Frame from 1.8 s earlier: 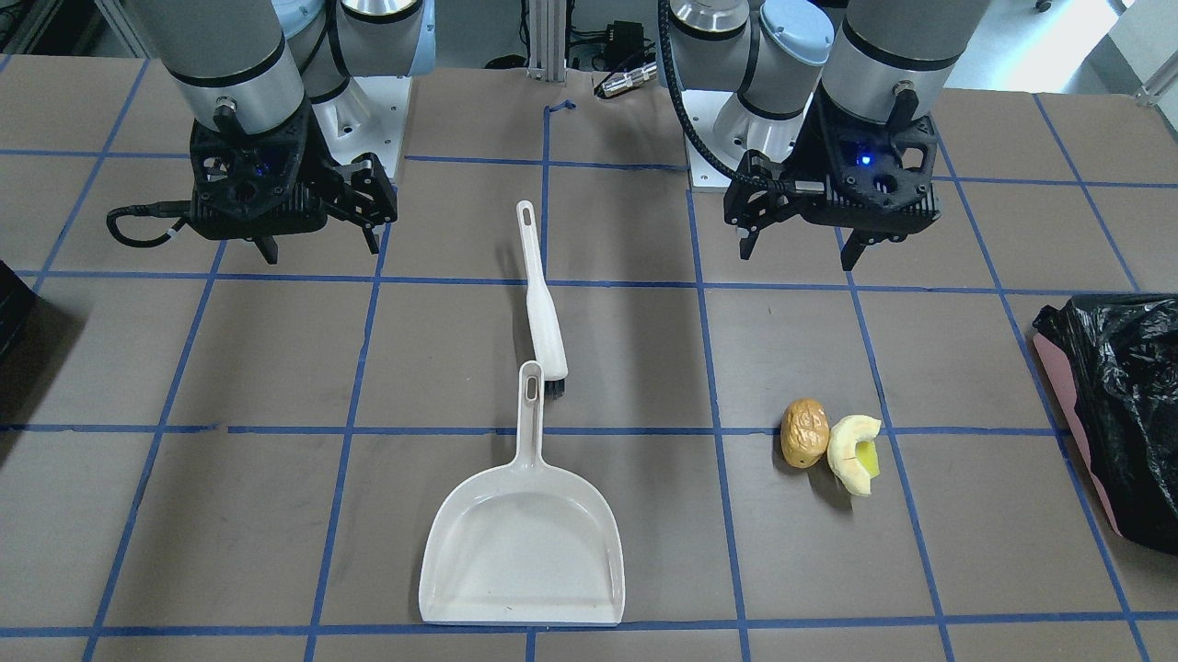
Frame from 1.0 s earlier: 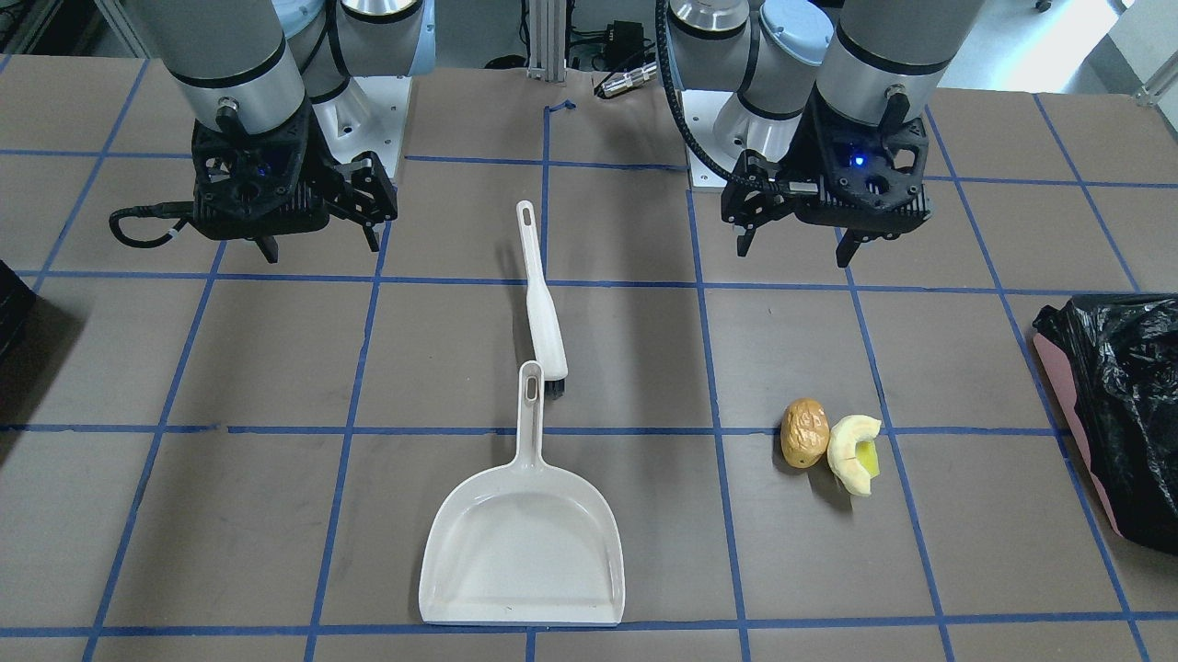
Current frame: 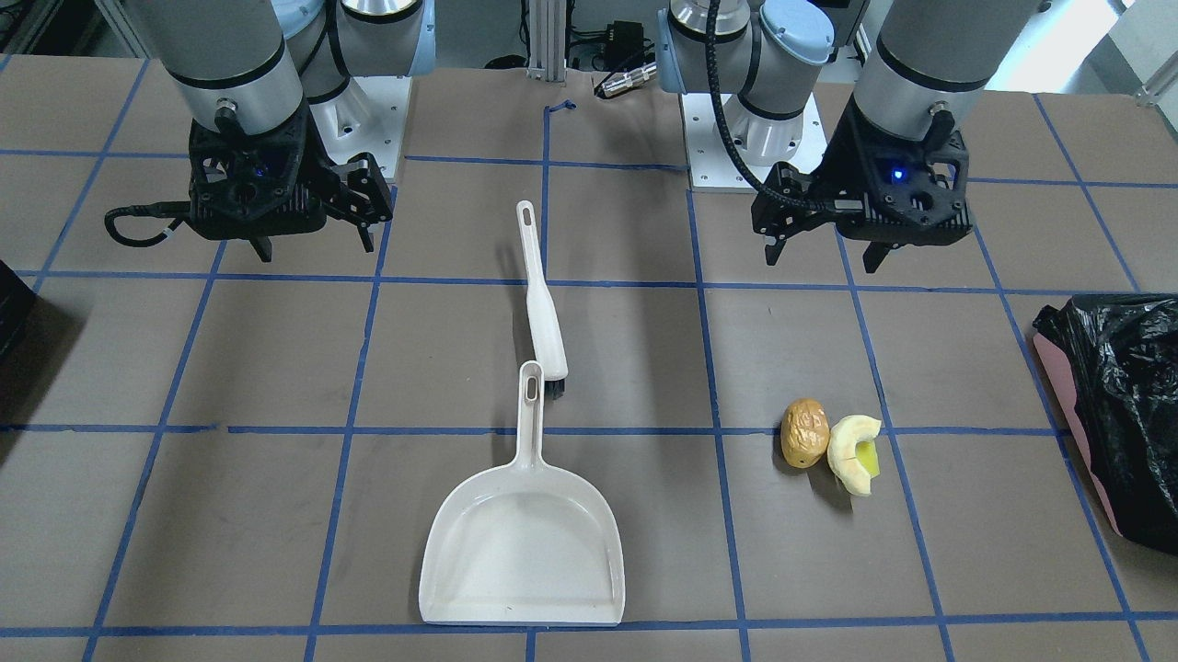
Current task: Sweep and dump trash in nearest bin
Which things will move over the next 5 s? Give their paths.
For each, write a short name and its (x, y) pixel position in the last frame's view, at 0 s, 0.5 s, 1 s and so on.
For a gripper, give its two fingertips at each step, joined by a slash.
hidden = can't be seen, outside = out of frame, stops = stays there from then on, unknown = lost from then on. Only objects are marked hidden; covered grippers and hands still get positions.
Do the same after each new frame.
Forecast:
white dustpan: (523, 530) (523, 530) (523, 530) (523, 530) (523, 530) (523, 530) (523, 530) (523, 530) (523, 530) (523, 530) (499, 530)
robot's left gripper: (860, 268)/(770, 260) (894, 296)/(800, 285) (840, 365)/(745, 347) (724, 424)/(635, 405) (656, 440)/(571, 423) (607, 441)/(527, 429) (567, 436)/(493, 421) (555, 419)/(486, 403) (558, 411)/(493, 395) (552, 407)/(502, 394) (546, 406)/(505, 395)
robot's right gripper: (366, 248)/(271, 256) (366, 248)/(271, 255) (371, 246)/(279, 251) (390, 223)/(303, 229) (451, 205)/(373, 209) (505, 213)/(438, 222) (550, 247)/(493, 256) (555, 257)/(506, 264) (547, 255)/(510, 260) (541, 256)/(515, 259) (537, 258)/(520, 260)

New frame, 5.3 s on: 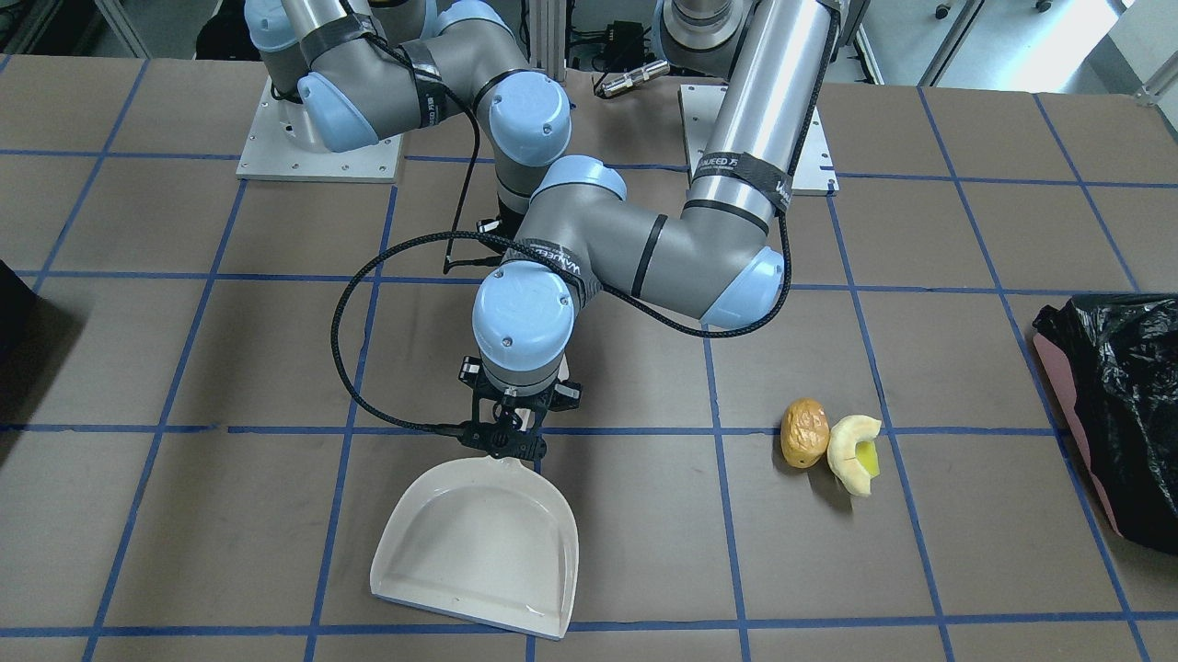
white hand brush: hidden hidden hidden (556, 330) (581, 354) (610, 375) (655, 382) (700, 389) (739, 395) (775, 401) (811, 414)
white dustpan: (482, 530) (559, 563) (636, 596) (751, 588) (908, 531) (1025, 482) (997, 455) (969, 429) (957, 420) stops
brown potato: (804, 432) hidden hidden hidden hidden (804, 432) (804, 432) (804, 432) (805, 432) (806, 432) (841, 440)
pale yellow curved fruit piece: (854, 452) (854, 452) (854, 452) (854, 452) (854, 452) (854, 452) (852, 452) (851, 452) (851, 452) (852, 452) (888, 469)
robot's left gripper: (534, 403)/(508, 397) (548, 422)/(521, 415) (669, 469)/(638, 460) (855, 463)/(822, 448) (1062, 427)/(1032, 405) outside/(1165, 381) (1165, 425)/(1148, 400) (1111, 421)/(1101, 396) (1088, 417)/(1082, 393) (1081, 420)/(1075, 396) (1078, 420)/(1073, 397)
robot's right gripper: (537, 258)/(520, 260) (539, 257)/(522, 259) (535, 256)/(518, 258) (541, 263)/(523, 265) (557, 281)/(539, 283) (605, 314)/(586, 316) (668, 327)/(649, 328) (707, 328)/(689, 328) (751, 338)/(733, 337) (776, 342)/(758, 341) (815, 351)/(796, 350)

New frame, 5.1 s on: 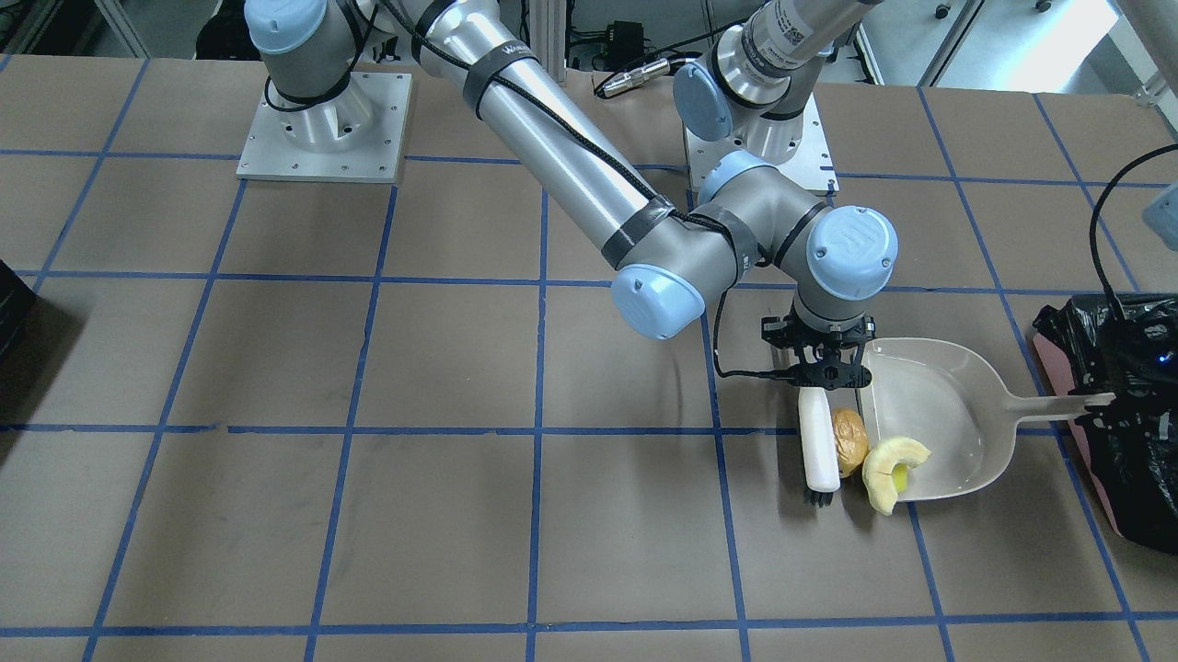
white hand brush: (815, 416) (840, 413) (865, 411) (892, 403) (922, 389) (952, 374) (863, 381) (767, 388) (670, 396) (617, 376) (572, 352)
white dustpan: (952, 417) (951, 418) (950, 419) (949, 419) (948, 419) (946, 419) (966, 424) (988, 430) (1009, 435) (1068, 407) (1133, 373)
brown potato: (845, 441) (871, 430) (897, 420) (913, 411) (919, 406) (924, 401) (943, 404) (963, 408) (983, 411) (1050, 386) (1126, 354)
pale yellow curved fruit piece: (893, 471) (908, 469) (923, 468) (931, 465) (929, 461) (928, 456) (958, 461) (990, 466) (1022, 472) hidden hidden
robot's left gripper: (1078, 420)/(1072, 397) (1076, 421)/(1070, 397) (1075, 422)/(1068, 398) (1073, 423)/(1066, 399) (1075, 422)/(1068, 398) (1072, 421)/(1066, 397) (1066, 419)/(1060, 395) (1046, 409)/(1038, 385) (1126, 394)/(1110, 370) outside outside
robot's right gripper: (817, 353)/(798, 352) (844, 347)/(825, 347) (872, 339)/(852, 340) (890, 339)/(870, 340) (916, 329)/(896, 332) (940, 307)/(919, 311) (920, 265)/(898, 267) (822, 295)/(800, 294) (684, 322)/(664, 320) (589, 318)/(571, 316) (554, 302)/(537, 299)

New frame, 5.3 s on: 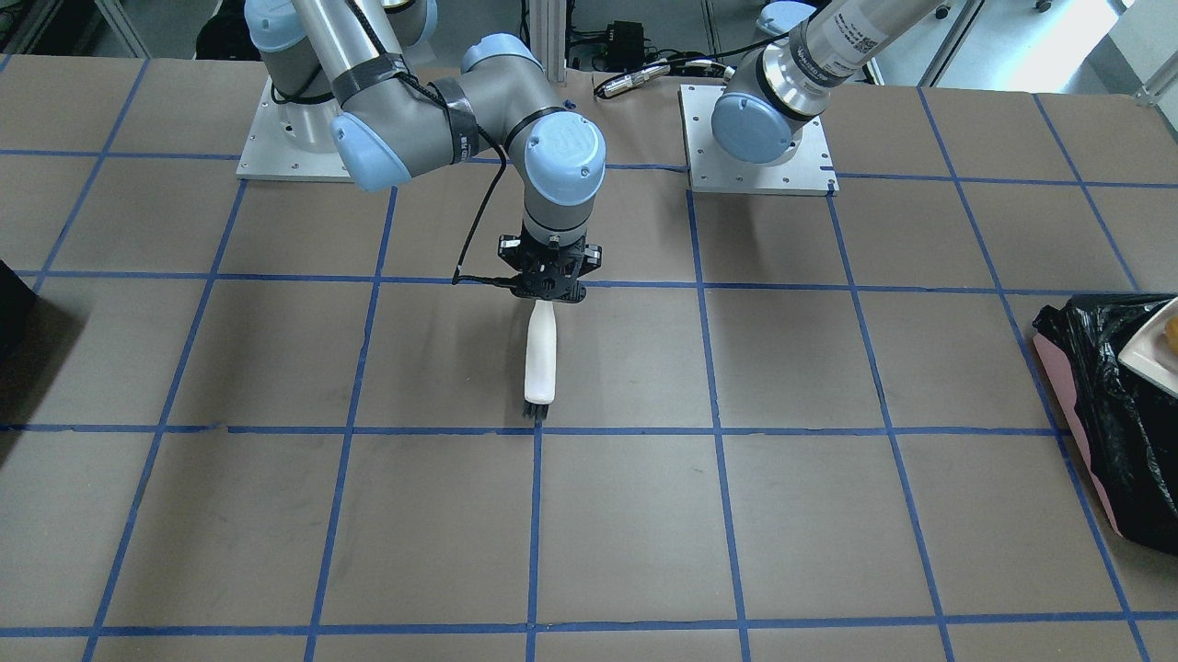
white hand brush: (541, 335) (548, 312) (548, 307) (548, 305) (549, 303) (550, 298) (551, 293) stops
white dustpan: (1176, 349) hidden hidden hidden hidden hidden hidden (1087, 487) (1017, 506) (929, 522) (795, 529)
brown potato: (1176, 333) (1168, 388) (1170, 418) (1174, 443) (1176, 467) hidden hidden hidden hidden (1176, 467) (1176, 467)
robot's left gripper: outside outside outside outside outside outside outside outside (1152, 378)/(1115, 356) (1052, 392)/(1017, 373) (891, 402)/(859, 388)
robot's right gripper: (553, 283)/(537, 281) (554, 259)/(538, 257) (551, 245)/(534, 244) (553, 243)/(536, 242) (549, 241)/(532, 240) (548, 239)/(529, 238) (563, 240)/(515, 237) (568, 242)/(517, 239) (580, 238)/(516, 235) (515, 219)/(437, 221) (345, 226)/(250, 226)

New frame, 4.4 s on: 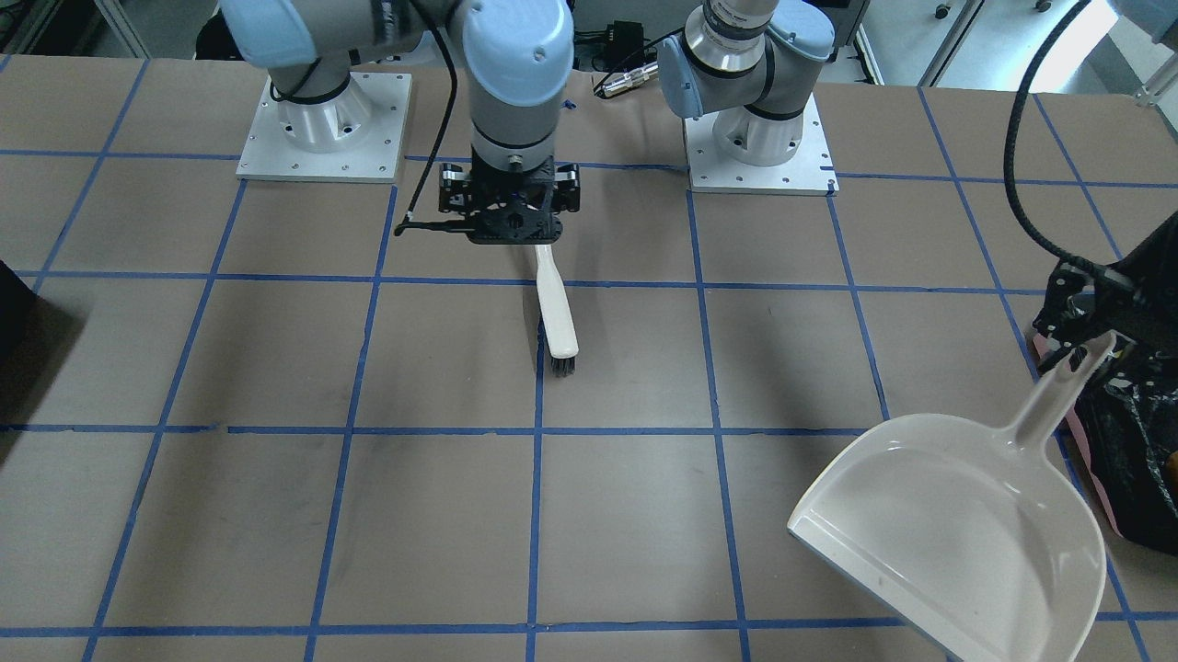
white dustpan: (966, 520) (833, 527) (699, 533) (580, 538) (526, 531) (513, 526) (509, 522) stops
robot's left gripper: (1084, 389)/(1048, 368) (944, 399)/(912, 383) (754, 408)/(724, 398) (633, 405)/(606, 397) (580, 404)/(554, 397) (562, 405)/(537, 399) (553, 400)/(527, 396) (547, 391)/(515, 387) (579, 382)/(507, 373) (682, 386)/(601, 377) (880, 343)/(790, 335)
robot's right gripper: (547, 224)/(474, 223) (393, 219)/(302, 222) (276, 236)/(179, 231) (319, 227)/(223, 229) (373, 222)/(280, 226) stops

